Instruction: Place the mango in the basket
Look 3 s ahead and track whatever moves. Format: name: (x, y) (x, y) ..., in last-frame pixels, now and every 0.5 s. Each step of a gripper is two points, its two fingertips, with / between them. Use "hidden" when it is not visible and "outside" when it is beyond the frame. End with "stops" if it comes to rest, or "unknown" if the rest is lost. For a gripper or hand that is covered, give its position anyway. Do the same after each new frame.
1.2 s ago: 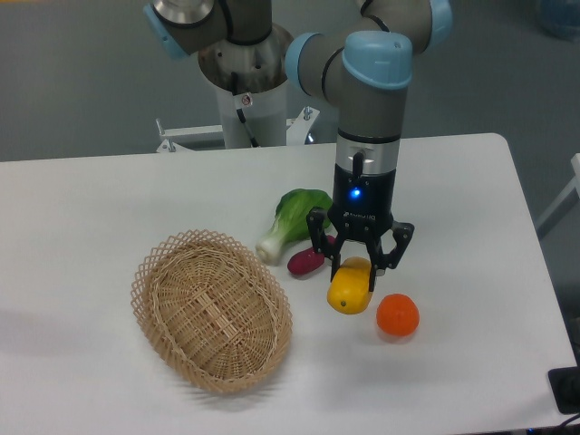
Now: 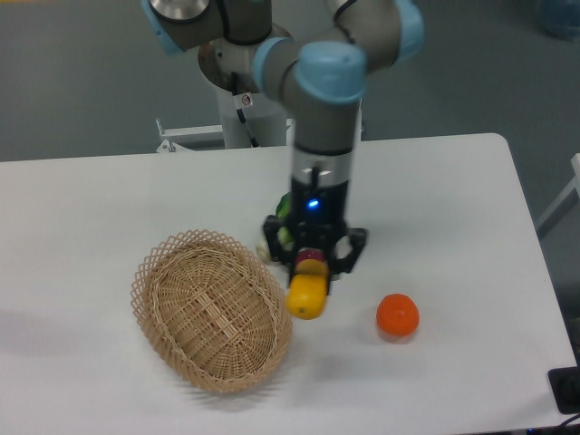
yellow mango: (308, 289) (230, 303) (207, 314) stops
black two-finger gripper: (292, 282)/(327, 290) (215, 295)/(248, 302) (191, 307)/(222, 314) (187, 309)/(227, 317) (200, 311)/(253, 319) (256, 287)/(314, 299) (332, 241)/(390, 262)

